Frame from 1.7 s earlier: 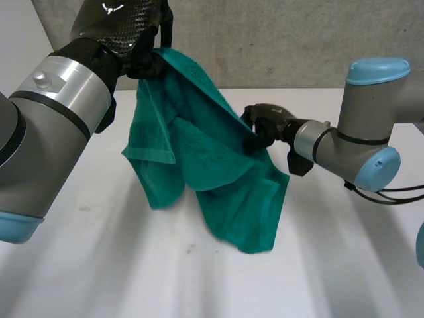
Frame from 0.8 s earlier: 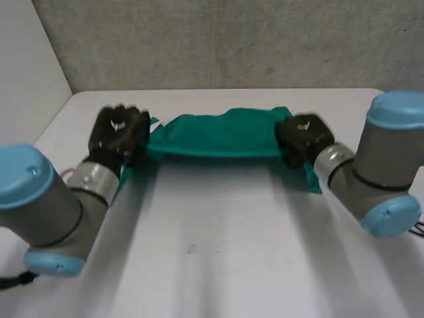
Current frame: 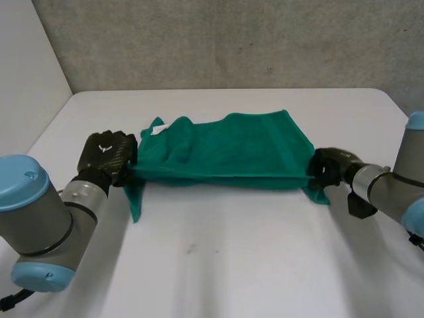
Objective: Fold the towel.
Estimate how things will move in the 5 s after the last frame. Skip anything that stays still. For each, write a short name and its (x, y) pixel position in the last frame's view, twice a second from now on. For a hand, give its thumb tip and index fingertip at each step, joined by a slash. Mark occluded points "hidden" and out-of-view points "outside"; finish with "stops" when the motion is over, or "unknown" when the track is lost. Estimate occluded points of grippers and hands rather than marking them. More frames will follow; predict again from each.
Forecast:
green towel: (226, 154) (233, 154) (237, 140) (229, 69) (221, 35) (218, 142) (223, 180) (225, 188) (221, 180) (218, 182) (217, 182)
left robot hand: (130, 180)/(134, 166) (132, 180)/(136, 166) (133, 180)/(137, 167) outside outside (122, 201)/(129, 185) (123, 188)/(130, 173) (129, 168)/(137, 152) (135, 156)/(148, 129) (141, 176)/(161, 127) (134, 191)/(144, 160)
right robot hand: (312, 185)/(309, 170) (346, 156)/(338, 141) (372, 134)/(362, 118) outside outside (331, 201)/(315, 180) (337, 187)/(322, 170) (331, 164)/(318, 149) (318, 148)/(306, 122) (323, 162)/(306, 119) (323, 185)/(304, 140)

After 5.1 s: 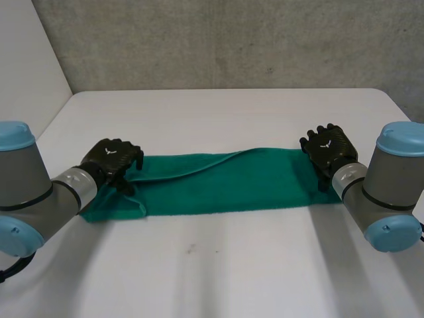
green towel: (217, 182) (211, 179) (206, 179) (206, 179) (205, 179) (206, 179) (208, 178) (222, 178) (246, 182) (250, 184) (250, 184)
left robot hand: (131, 193)/(139, 168) (118, 144)/(126, 131) (117, 152)/(141, 109) (127, 194)/(141, 148) (97, 185)/(103, 139) (95, 191)/(102, 144) (100, 200)/(111, 153) (100, 212)/(111, 168) (120, 220)/(132, 182) (119, 205)/(128, 174) (132, 200)/(137, 167)
right robot hand: (323, 189)/(303, 144) (323, 192)/(303, 146) (324, 193)/(303, 146) (323, 195)/(302, 149) (322, 196)/(301, 151) (324, 190)/(303, 143) (326, 181)/(306, 133) (342, 182)/(333, 156) (368, 201)/(355, 179) (374, 202)/(363, 182) (377, 200)/(366, 178)

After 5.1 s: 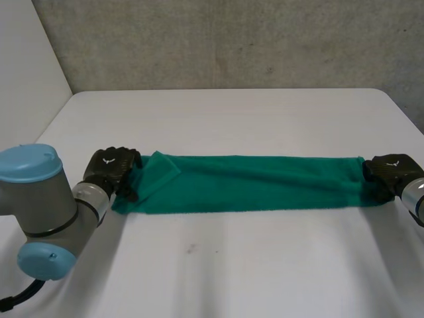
green towel: (250, 184) (250, 184) (250, 184) (250, 184) (250, 183) (254, 183) (260, 183) (232, 190) (231, 193) stops
left robot hand: (135, 199)/(140, 166) (105, 188)/(111, 153) (110, 187)/(114, 152) (136, 195)/(139, 161) (111, 182)/(115, 146) (102, 180)/(107, 141) (105, 184)/(109, 141) (108, 192)/(113, 146) (158, 199)/(167, 152) (185, 204)/(196, 157) (177, 205)/(186, 159)
right robot hand: (378, 199)/(366, 178) (382, 198)/(368, 176) (383, 198)/(369, 175) (383, 197)/(369, 174) (388, 196)/(377, 174) (361, 178)/(348, 157) (311, 150)/(294, 127) (170, 201)/(153, 184) (251, 209)/(234, 174) (302, 210)/(285, 167) (306, 197)/(290, 162)

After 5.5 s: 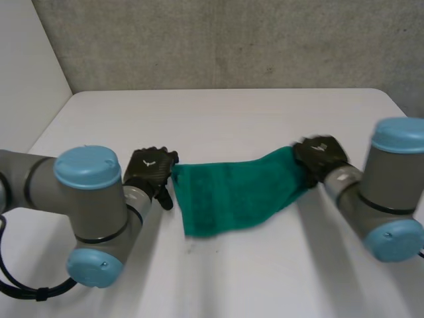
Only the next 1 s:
green towel: (237, 192) (205, 197) (204, 205)
left robot hand: (169, 207)/(176, 161) (146, 185)/(152, 136) (187, 229)/(185, 185)
right robot hand: (309, 184)/(296, 158) (201, 219)/(174, 170) (231, 213)/(216, 168)

